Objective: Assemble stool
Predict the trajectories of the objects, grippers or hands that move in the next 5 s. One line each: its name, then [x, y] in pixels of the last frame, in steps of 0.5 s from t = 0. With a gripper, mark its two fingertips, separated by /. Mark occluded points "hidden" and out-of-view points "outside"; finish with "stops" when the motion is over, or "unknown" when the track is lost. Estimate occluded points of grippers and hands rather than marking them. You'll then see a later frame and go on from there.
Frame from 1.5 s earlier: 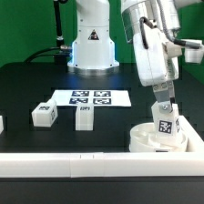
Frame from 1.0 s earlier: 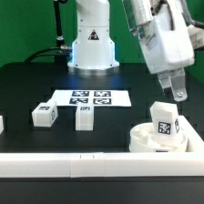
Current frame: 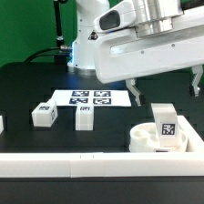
white stool leg: [167, 126] [167, 126] [167, 126] [167, 126] [167, 126] [166, 126] [169, 125] [175, 125] [180, 125] [182, 127] [186, 127]
gripper: [147, 103]/[189, 95] [153, 105]/[185, 97] [158, 105]/[174, 98] [176, 114]/[170, 104] [174, 116]/[170, 110] [170, 115]/[174, 110] [166, 115]/[182, 111] [168, 114]/[189, 112] [171, 112]/[191, 113] [174, 111]/[189, 113] [190, 110]/[190, 113]

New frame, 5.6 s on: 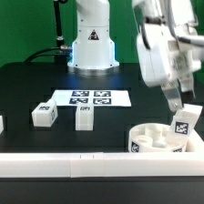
gripper: [190, 104]/[184, 109] [158, 77]/[149, 78] [160, 78]/[152, 80] [101, 86]/[96, 84] [98, 91]/[105, 90] [92, 92]/[122, 90] [80, 100]/[118, 99] [59, 107]/[97, 105] [61, 113]/[96, 110] [69, 110]/[102, 106] [69, 108]/[101, 105]

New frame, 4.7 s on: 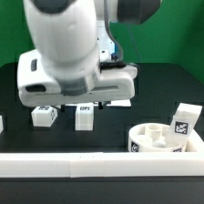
white stool leg: [85, 116] [85, 116] hidden hidden hidden [107, 87] [111, 90] [116, 100] [125, 105] [136, 104] [144, 107]
gripper: [66, 110]/[99, 107] [70, 115]/[101, 112] [69, 124]/[101, 122] [77, 124]/[93, 123] [85, 102]/[102, 101] [99, 90]/[116, 89] [99, 91]/[118, 90] [97, 93]/[117, 93] [122, 81]/[143, 80] [135, 84]/[155, 83] [130, 87]/[151, 87]

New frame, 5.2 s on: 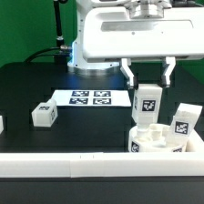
white stool leg: [183, 126] [183, 126] [183, 126] [182, 126] [180, 126] [177, 126] stops
white stool leg: [147, 108] [149, 112] [149, 113] [147, 117] [145, 121] [142, 122] [140, 123] stops
round white stool seat: [157, 141] [157, 141] [157, 141] [157, 140] [156, 140] [153, 140] stops
gripper: [139, 87]/[160, 86] [141, 91]/[162, 90] [142, 91]/[163, 90] [141, 95]/[161, 95] [138, 102]/[158, 101] [136, 102]/[156, 102] [125, 98]/[163, 98] [117, 77]/[158, 78] [122, 90]/[161, 89] [132, 91]/[171, 86] [124, 99]/[165, 94]

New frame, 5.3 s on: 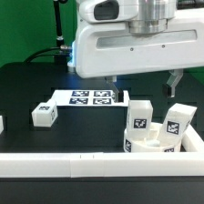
white stool leg: [176, 126] [176, 126] [175, 126] [176, 126] [180, 121] [177, 115] [164, 115] [150, 117] stops
white stool leg: [140, 123] [140, 123] [139, 124] [138, 124] [146, 124] [158, 124] [168, 124] [177, 125] stops
round white stool seat: [153, 140] [153, 140] [152, 140] [152, 140] [156, 139] [157, 138] [158, 140] [160, 143] stops
gripper: [124, 99]/[164, 95] [118, 106]/[158, 101] [126, 107]/[150, 104] [128, 107]/[148, 105] [139, 105]/[157, 109] [159, 105]/[168, 111] [174, 105]/[172, 112] [187, 106]/[181, 112] [186, 91]/[180, 100] [176, 91]/[190, 96] [167, 93]/outside

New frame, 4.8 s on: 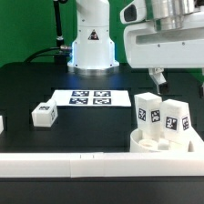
white stool leg: [149, 117] [149, 117] [149, 117] [149, 117] [150, 116] [152, 115] [154, 115] [152, 116] [154, 115] [155, 114] [158, 113]
round white stool seat: [159, 143] [159, 143] [159, 143] [159, 143] [159, 143] [159, 142] [158, 142] [158, 142] [154, 141] [151, 139] [157, 138]
gripper: [168, 92]/[202, 94] [160, 96]/[202, 93] [173, 102]/[202, 93] [171, 111]/[191, 101] [168, 117]/[189, 107] [171, 114]/[185, 110] [170, 112]/[190, 112] [176, 111]/[193, 113] [181, 110]/[191, 113] [181, 111]/[178, 113] [196, 111]/[184, 114]

